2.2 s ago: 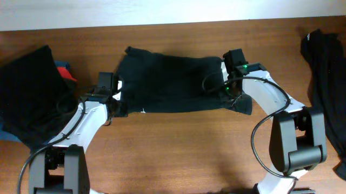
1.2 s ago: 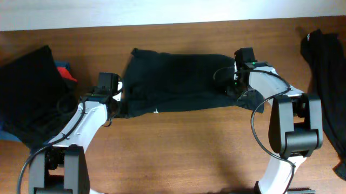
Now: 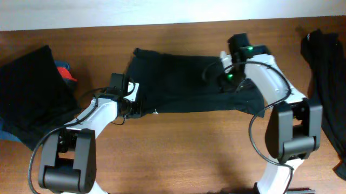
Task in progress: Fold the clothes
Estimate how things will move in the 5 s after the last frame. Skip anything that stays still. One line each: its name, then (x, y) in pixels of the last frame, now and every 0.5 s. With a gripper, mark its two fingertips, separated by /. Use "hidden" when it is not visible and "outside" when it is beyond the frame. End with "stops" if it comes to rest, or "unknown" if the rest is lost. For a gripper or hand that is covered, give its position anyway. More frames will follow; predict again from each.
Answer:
black shirt with white logo: (190, 85) (190, 84) (189, 84) (188, 83) (194, 86) (201, 89) (205, 91) (203, 91) (201, 91) stops
robot's left gripper: (136, 112)/(141, 112) (136, 111)/(141, 112) (136, 111)/(141, 112) (136, 111)/(141, 112) (138, 112)/(143, 112) (140, 112)/(146, 112) (139, 112)/(144, 112) (127, 100)/(142, 101) (117, 74)/(135, 74) stops
robot's right gripper: (220, 90)/(234, 86) (211, 103)/(212, 102) (207, 100)/(208, 99) (213, 91)/(217, 90) (221, 100)/(230, 99) (235, 104)/(249, 105) (250, 103)/(266, 104) (251, 96)/(268, 97) (257, 79)/(271, 78) (256, 86)/(268, 85) (261, 90)/(261, 90)

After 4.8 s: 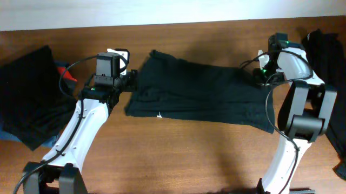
black shirt with white logo: (200, 92) (200, 92) (200, 92) (200, 92) (200, 92) (200, 91) (197, 95) (196, 99) (196, 101) stops
robot's left gripper: (118, 74)/(136, 75) (127, 56)/(140, 58) (144, 49)/(155, 50) (146, 55)/(155, 56) (149, 57)/(155, 58) (154, 50)/(154, 50) (138, 61)/(138, 61) (137, 72)/(137, 72) (140, 80)/(140, 80) (139, 88)/(139, 88) (133, 92)/(138, 91)
robot's right gripper: (260, 87)/(263, 87) (263, 88)/(263, 88) (258, 86)/(258, 86) (256, 86)/(256, 86) (256, 86)/(256, 86) (256, 86)/(256, 86) (257, 88)/(257, 88) (269, 93)/(269, 93) (273, 96)/(273, 96) (269, 109)/(270, 109) (267, 111)/(272, 112)

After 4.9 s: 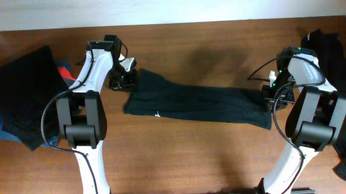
robot's left gripper: (135, 92)/(137, 91) (130, 86)/(137, 85) (141, 54)/(149, 54) (143, 71)/(151, 71) (142, 73)/(151, 73) (143, 73)/(149, 74) (147, 75)/(147, 75) (148, 91)/(148, 91) (144, 96)/(144, 96) (144, 103)/(144, 103) (137, 99)/(142, 100)
robot's right gripper: (267, 111)/(272, 112) (268, 111)/(273, 111) (268, 100)/(274, 100) stops

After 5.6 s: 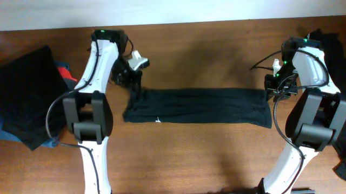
black shirt with white logo: (197, 106) (197, 106) (197, 106) (197, 106) (192, 105) (185, 105) stops
robot's left gripper: (139, 91)/(141, 92) (172, 77)/(172, 77) (176, 98)/(176, 98) (167, 105)/(167, 105) (152, 107)/(152, 107) (144, 107)/(145, 106) (140, 97)/(142, 97) (132, 96)/(135, 96) stops
robot's right gripper: (268, 100)/(274, 101) (268, 100)/(274, 101) (268, 101)/(274, 102) (268, 101)/(274, 102) (268, 102)/(274, 103) (261, 101)/(272, 103) (257, 99)/(269, 102) (252, 99)/(266, 104) (243, 106)/(255, 113) (243, 110)/(248, 112) (256, 106)/(257, 106)

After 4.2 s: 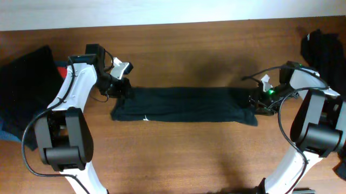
black shirt with white logo: (185, 105) (184, 104) (184, 104) (182, 104) (177, 104) (176, 104) (176, 104) (176, 104) (176, 104) (172, 103) (147, 100)
robot's left gripper: (132, 96)/(135, 96) (132, 96)/(135, 96) (132, 96)/(135, 96) (132, 96)/(135, 96) (132, 96)/(135, 96) (132, 96)/(135, 96) (132, 96)/(135, 96) (126, 96)/(142, 96) (130, 106)/(142, 104) (139, 110)/(139, 110) (105, 100)/(106, 100)
robot's right gripper: (243, 108)/(252, 113) (244, 110)/(244, 111) (259, 100)/(259, 100) (223, 101)/(223, 101) (204, 100)/(205, 100) (188, 105)/(195, 101) (195, 95)/(201, 92) (201, 90)/(208, 87) (202, 91)/(209, 88) (202, 92)/(209, 89) (228, 89)/(235, 88)

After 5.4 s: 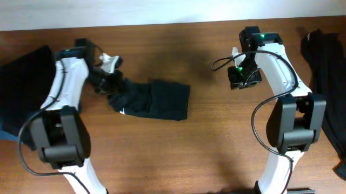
black shirt with white logo: (151, 100) (166, 101) (173, 102) (175, 101) (178, 100) (178, 100) (178, 100) (178, 100) (178, 100) (181, 100) (183, 101)
robot's left gripper: (128, 91)/(128, 91) (166, 98)/(167, 98) (175, 91)/(175, 91) (172, 76)/(173, 77) (183, 85)/(197, 89) (173, 85)/(194, 92) (136, 70)/(157, 71) (136, 74)/(156, 75) stops
robot's right gripper: (232, 88)/(239, 87) (232, 90)/(240, 89) (232, 91)/(240, 90) (232, 91)/(240, 90) (232, 91)/(241, 90) (230, 91)/(239, 90) (192, 89)/(198, 87) (188, 91)/(197, 88) (195, 96)/(195, 96) (210, 105)/(219, 104) (201, 94)/(209, 92)

